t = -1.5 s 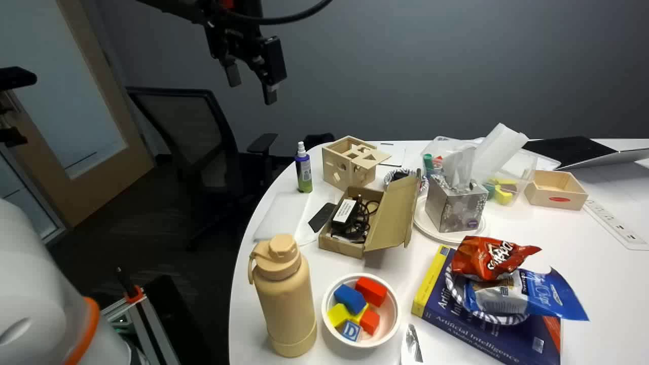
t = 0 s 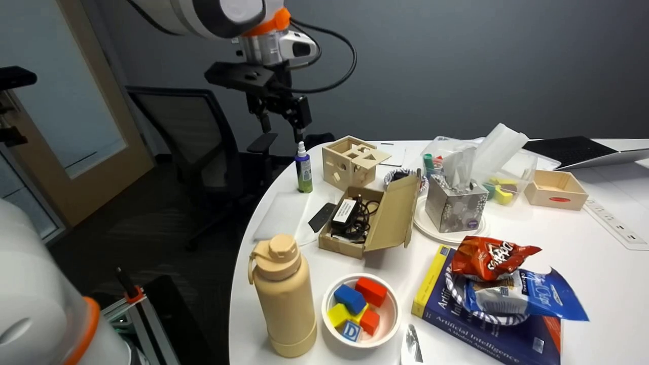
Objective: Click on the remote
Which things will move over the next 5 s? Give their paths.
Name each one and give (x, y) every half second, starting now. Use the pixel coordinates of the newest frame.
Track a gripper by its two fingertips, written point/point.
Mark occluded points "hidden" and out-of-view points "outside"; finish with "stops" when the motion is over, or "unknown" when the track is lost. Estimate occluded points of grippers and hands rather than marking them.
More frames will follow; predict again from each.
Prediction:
gripper: (300, 142)/(270, 133) (317, 166)/(292, 158) (317, 179)/(308, 176) (318, 192)/(318, 192) (320, 202)/(320, 202) (322, 204)/(321, 204) (325, 206)/(325, 205) stops

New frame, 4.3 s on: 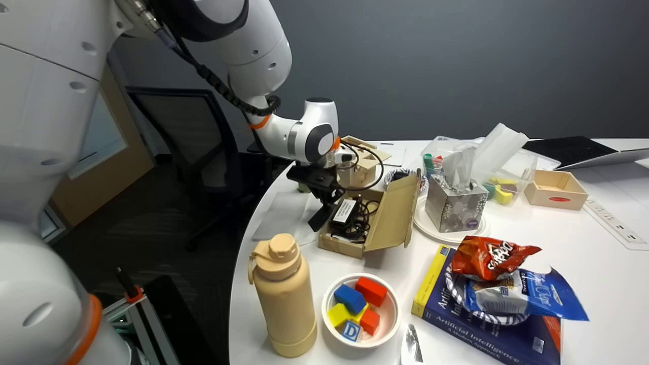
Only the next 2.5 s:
gripper: (327, 209)/(327, 209) (326, 209)/(326, 209) (325, 209)/(325, 209) (323, 197)/(323, 197) (325, 183)/(317, 180) (331, 170)/(310, 164)

